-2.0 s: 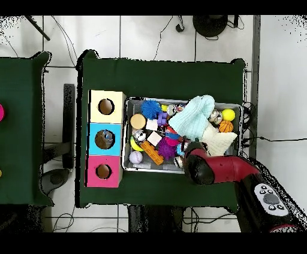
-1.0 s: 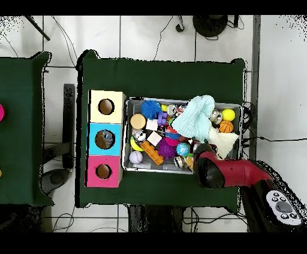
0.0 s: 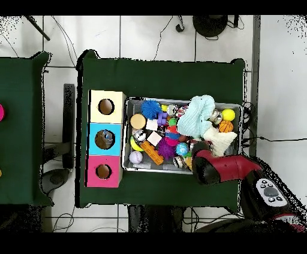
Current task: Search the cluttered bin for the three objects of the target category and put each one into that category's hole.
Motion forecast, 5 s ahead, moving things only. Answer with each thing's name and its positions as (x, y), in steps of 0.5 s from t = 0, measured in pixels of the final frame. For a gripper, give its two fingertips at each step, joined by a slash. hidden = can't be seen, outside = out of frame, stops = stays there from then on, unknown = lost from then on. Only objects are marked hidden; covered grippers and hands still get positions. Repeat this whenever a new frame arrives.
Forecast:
gripper: (194, 135)/(202, 136) (194, 134)/(203, 134) (195, 136)/(204, 135) (195, 140)/(204, 139) (197, 142)/(206, 143) (193, 145)/(202, 144) (193, 144)/(202, 144) (198, 144)/(207, 144) (202, 145)/(211, 145) (203, 143)/(209, 143) (211, 145)/(211, 145)

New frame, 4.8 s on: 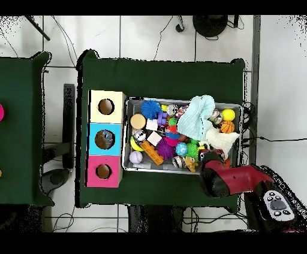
cream knitted cloth: (220, 140) (220, 140) (220, 141) (218, 142) (212, 145) (208, 150) (200, 156) (191, 164) (185, 170) (184, 176) (184, 189)
gripper: (210, 144)/(210, 144) (210, 144)/(210, 144) (208, 143)/(208, 143) (208, 149)/(208, 149) (202, 155)/(202, 155) (196, 159)/(196, 159) (194, 163)/(194, 163) (185, 173)/(185, 173) (181, 174)/(183, 175) (177, 173)/(188, 175) (175, 172)/(185, 173)

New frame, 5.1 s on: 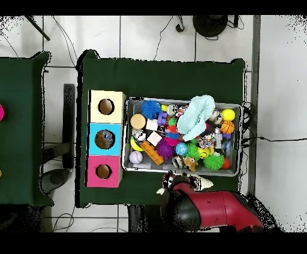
gripper: (176, 171)/(186, 172) (186, 163)/(196, 164) (196, 159)/(206, 160) (202, 159)/(212, 159) (209, 154)/(219, 154) (215, 151)/(224, 151) (220, 148)/(229, 148) (224, 147)/(233, 147) (222, 146)/(231, 145) (222, 145)/(231, 144) (224, 146)/(228, 145)

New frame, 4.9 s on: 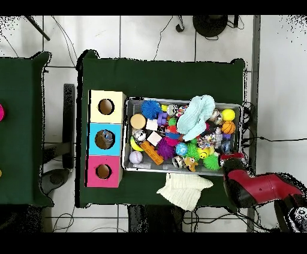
clear ball with blue-grey toy: (227, 146) (227, 146) (227, 148) (218, 145) (207, 142) (193, 140) (169, 138) (150, 136) (140, 137) (130, 140) (121, 143)
gripper: (223, 146)/(230, 145) (225, 146)/(228, 145) (226, 147)/(229, 147) (217, 146)/(220, 145) (205, 141)/(208, 141) (191, 140)/(194, 140) (170, 137)/(174, 137) (150, 135)/(154, 136) (140, 136)/(143, 136) (129, 139)/(132, 139) (120, 143)/(124, 143)

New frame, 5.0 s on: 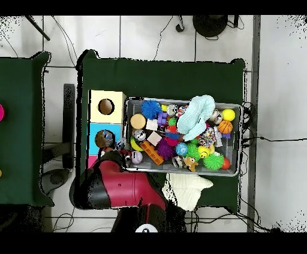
clear ball with blue-grey toy: (121, 143) (118, 145) (113, 142) (109, 138) (108, 137) (107, 138) stops
gripper: (120, 143)/(124, 143) (118, 144)/(121, 145) (112, 140)/(115, 141) (108, 135)/(111, 136) (108, 132)/(112, 133) (106, 132)/(116, 136) (106, 134)/(116, 137) (127, 133)/(136, 137) (161, 130)/(170, 135) (166, 127)/(176, 131) (169, 121)/(179, 123)

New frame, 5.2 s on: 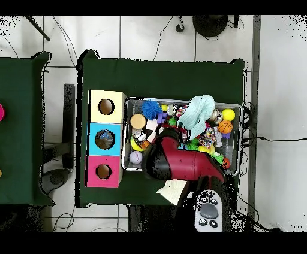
light blue knitted cloth: (195, 117) (196, 116) (196, 116) (196, 115) (197, 114) (198, 112) (199, 112) (199, 112) (199, 115) (200, 120) (200, 127)
gripper: (174, 119)/(184, 121) (184, 123)/(194, 124) (187, 124)/(197, 125) (184, 122)/(193, 123) (186, 117)/(195, 118) (187, 114)/(196, 115) (194, 114)/(194, 114) (194, 115)/(194, 115) (197, 124)/(197, 124) (202, 138)/(202, 138) (196, 146)/(196, 146)

